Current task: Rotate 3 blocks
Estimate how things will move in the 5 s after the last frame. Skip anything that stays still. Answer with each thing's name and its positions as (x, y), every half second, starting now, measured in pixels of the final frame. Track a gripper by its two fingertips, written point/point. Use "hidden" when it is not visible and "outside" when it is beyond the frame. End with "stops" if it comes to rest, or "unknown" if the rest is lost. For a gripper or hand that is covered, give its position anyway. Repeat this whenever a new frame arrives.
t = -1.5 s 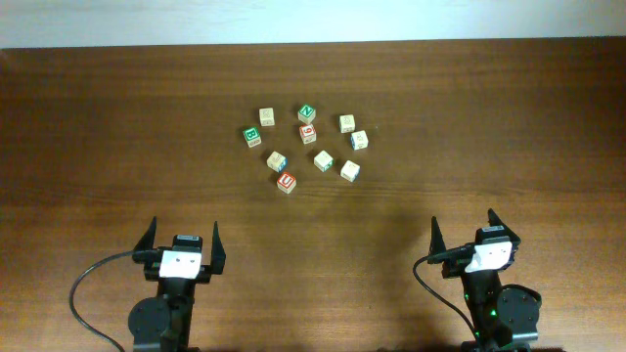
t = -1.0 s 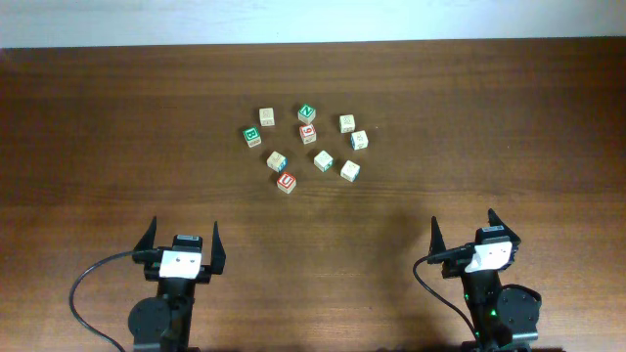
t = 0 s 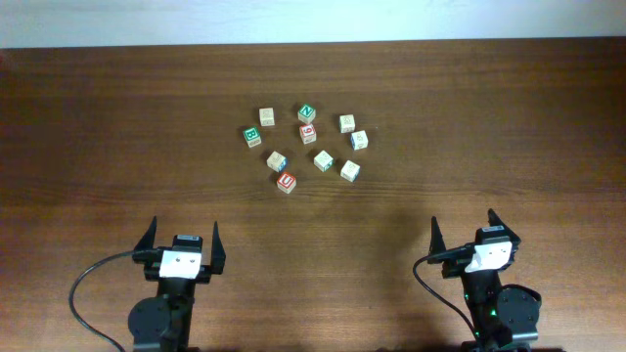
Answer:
cream block with blue side: (350, 171) (350, 171) (350, 171) (350, 171) (350, 171) (350, 171) (349, 172) (350, 181) (352, 196) (344, 223) (342, 229)
red letter U block: (287, 183) (287, 183) (287, 183) (287, 183) (287, 183) (287, 183) (287, 183) (287, 183) (287, 183) (287, 183) (296, 202)
robot's left gripper: (158, 218)/(213, 223) (158, 218)/(213, 223) (158, 218)/(213, 223) (162, 212)/(216, 218) (183, 146)/(232, 159) (206, 133)/(248, 143) (183, 134)/(230, 133) (188, 141)/(233, 137) (188, 142)/(233, 138) (188, 142)/(233, 138) (152, 132)/(199, 122)
robot's right gripper: (435, 218)/(486, 211) (435, 218)/(486, 211) (435, 218)/(486, 211) (426, 221)/(473, 210) (415, 186)/(460, 171) (366, 124)/(391, 128) (344, 155)/(371, 168) (343, 163)/(364, 172) (346, 180)/(356, 182) (333, 224)/(348, 223) (292, 154)/(312, 157)

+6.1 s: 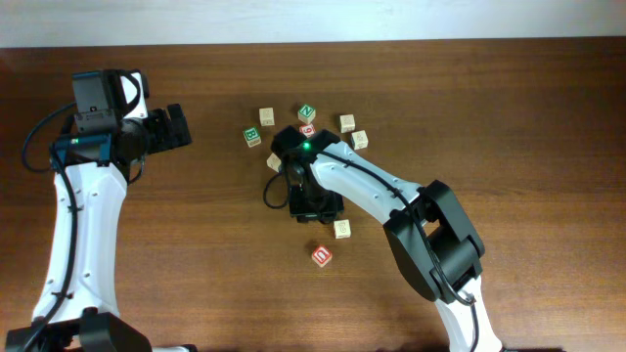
red letter U block: (322, 256) (322, 257) (322, 257) (323, 258) hidden (320, 231) stops
cream block with green side: hidden hidden hidden (323, 160) (323, 160) (323, 160) hidden hidden (323, 162) (316, 179) (297, 221)
robot's right gripper: (306, 221)/(319, 220) (314, 210)/(331, 204) (319, 254)/(338, 246) (314, 263)/(329, 255) (319, 249)/(328, 247) (313, 233)/(322, 232) (313, 231)/(333, 230) (316, 142)/(342, 145) (314, 154)/(332, 160) (306, 169)/(318, 171) (279, 228)/(292, 228)

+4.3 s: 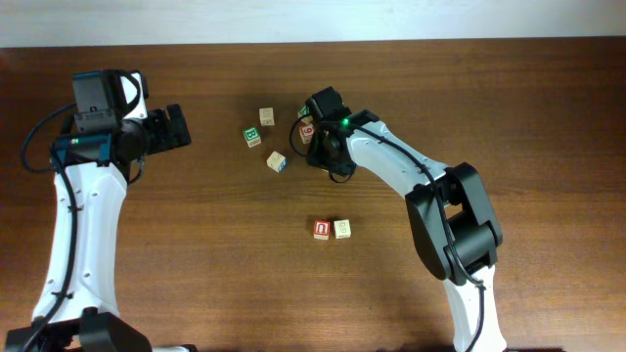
cream block with green side: (324, 162) (305, 204) (299, 228) (304, 228) (306, 229) (310, 228) (313, 228) hidden hidden hidden (318, 227)
robot's right gripper: (315, 158)/(330, 163) (286, 201)/(298, 202) (292, 234)/(307, 233) (293, 225)/(314, 222) (283, 214)/(283, 214) (293, 223)/(293, 223) (303, 227)/(303, 227) (307, 224)/(307, 224) (333, 223)/(333, 223) (338, 259)/(338, 259) (335, 259)/(348, 260)

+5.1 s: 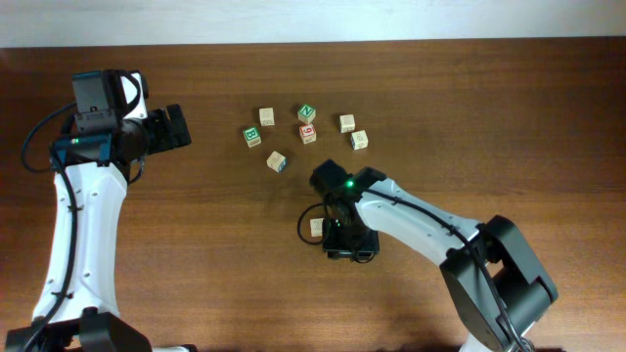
cream block with blue side: hidden hidden hidden hidden (348, 229) (348, 229) (347, 229) (344, 230) (339, 217) (337, 214) (338, 220)
red letter U block: hidden hidden hidden hidden (333, 229) (333, 229) (333, 229) (329, 230) (324, 217) (322, 215) (324, 220)
cream block with green side: (318, 227) (318, 227) (318, 228) (318, 228) (318, 228) (318, 228) (318, 228) (314, 228) (309, 217) stops
robot's left gripper: (136, 136)/(184, 123) (136, 136)/(184, 123) (136, 136)/(184, 123) (136, 136)/(184, 123) (136, 136)/(184, 123) (190, 156)/(213, 148) (283, 199)/(284, 199) (305, 224)/(306, 224) (300, 213)/(302, 212) (291, 213)/(302, 211) (285, 216)/(305, 213)
robot's right gripper: (335, 257)/(350, 258) (334, 249)/(344, 249) (333, 242)/(342, 243) (336, 245)/(344, 245) (367, 221)/(372, 222) (364, 228)/(368, 229) (357, 226)/(362, 227) (353, 229)/(358, 230) (344, 213)/(348, 214) (345, 211)/(352, 212) (349, 218)/(362, 221)

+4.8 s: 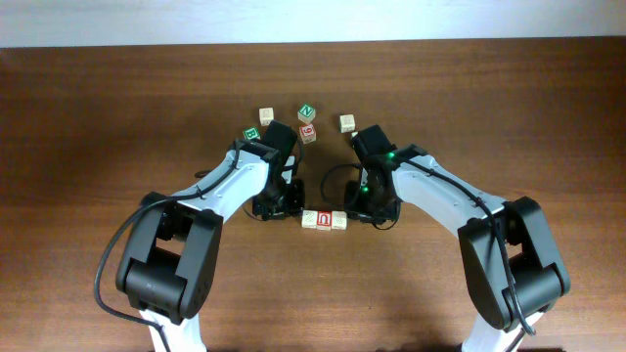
robot's left gripper: (287, 216)/(302, 213) (285, 215)/(302, 213) (283, 217)/(303, 214) (267, 220)/(288, 218) (189, 153)/(235, 137) stops
robot's right gripper: (346, 215)/(357, 217) (346, 213)/(358, 216) (349, 215)/(362, 218) (355, 215)/(368, 218) (339, 186)/(354, 188) (343, 190)/(358, 195) (361, 173)/(373, 177) (349, 214)/(365, 215) (333, 224)/(342, 223) (333, 232)/(335, 233) (330, 231)/(333, 232)

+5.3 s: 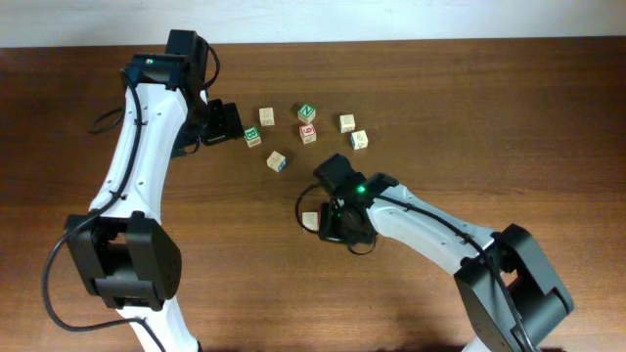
robot's left gripper: (189, 153)/(236, 136) (192, 144)/(237, 128) (254, 162)/(254, 162) (277, 214)/(277, 214) (295, 214)/(295, 214) (297, 216)/(297, 216) (299, 217)/(299, 217) (296, 223)/(296, 223) stops
robot's right gripper: (333, 236)/(334, 236) (362, 197)/(363, 197) (366, 208)/(367, 208) (366, 214)/(366, 214) (356, 214)/(356, 215) (347, 220)/(347, 220) (345, 222)/(345, 222) stops

